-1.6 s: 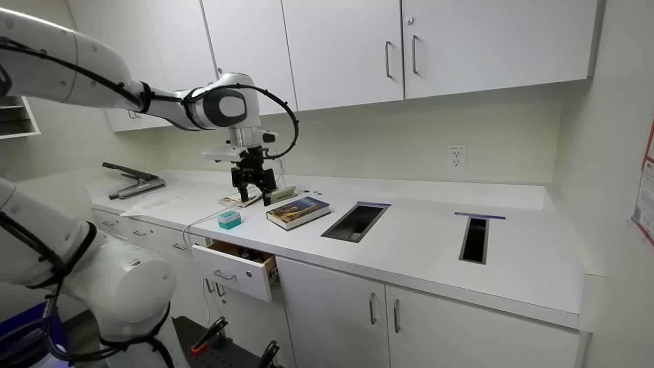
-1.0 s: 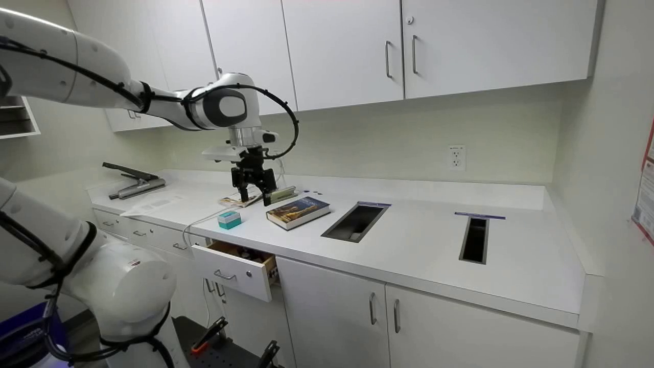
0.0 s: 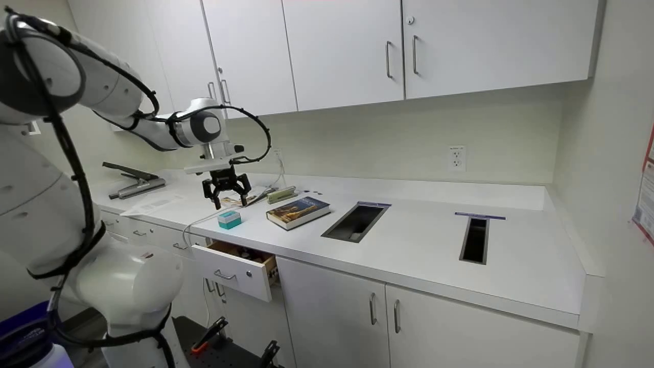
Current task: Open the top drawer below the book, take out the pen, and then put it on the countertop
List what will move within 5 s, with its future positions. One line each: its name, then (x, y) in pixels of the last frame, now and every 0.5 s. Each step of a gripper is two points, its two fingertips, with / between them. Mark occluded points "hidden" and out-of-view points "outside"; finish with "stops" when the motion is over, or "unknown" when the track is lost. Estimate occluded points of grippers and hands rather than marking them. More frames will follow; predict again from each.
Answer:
white-fronted wooden drawer: (237, 268) (237, 268) (237, 268) (237, 268) (237, 268) (237, 268) (237, 268) (237, 268) (234, 271) (231, 275) (225, 279)
black pen: (262, 258) (262, 258) (262, 258) (262, 258) (262, 258) (262, 258) (262, 258) (262, 258) (255, 262) (247, 267) (235, 275)
small black box: (249, 255) (249, 255) (249, 255) (249, 255) (249, 255) (249, 255) (249, 255) (249, 255) (243, 259) (234, 265) (221, 273)
gripper: (244, 206)/(220, 209) (241, 209)/(216, 214) (235, 213)/(210, 220) (228, 227)/(206, 238) (227, 238)/(209, 250) (230, 240)/(212, 254) (230, 251)/(215, 265) (230, 257)/(219, 268) (227, 260)/(223, 264) (218, 265)/(214, 269) (199, 278)/(193, 282)

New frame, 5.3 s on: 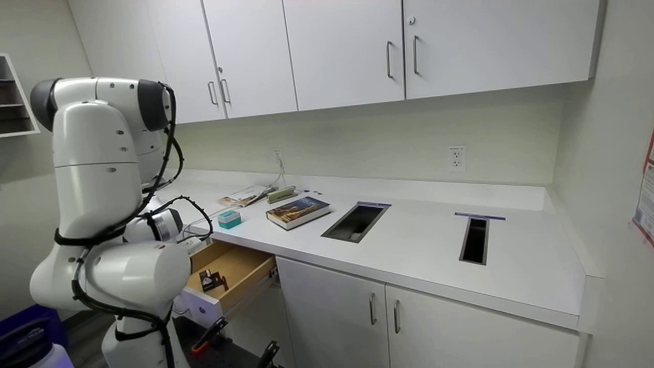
gripper: (184, 288)/(178, 293) (175, 294)/(169, 299) (176, 288)/(159, 299) (186, 263)/(160, 276) (215, 253)/(190, 263) (221, 261)/(198, 272) (221, 260)/(198, 272) (224, 268)/(202, 281) (227, 275)/(207, 287) (229, 280)/(217, 289) (225, 282)/(221, 285)

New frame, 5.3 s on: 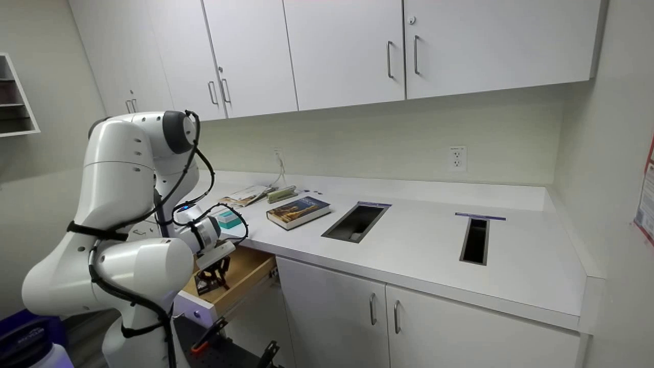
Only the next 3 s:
black pen: (224, 283) (220, 266) (222, 235) (245, 220) (253, 222) (256, 227) (257, 228)
gripper: (224, 282)/(220, 284) (216, 266)/(213, 269) (220, 233)/(217, 236) (245, 215)/(242, 218) (257, 217)/(254, 220) (255, 222)/(251, 224) (251, 217)/(237, 225)

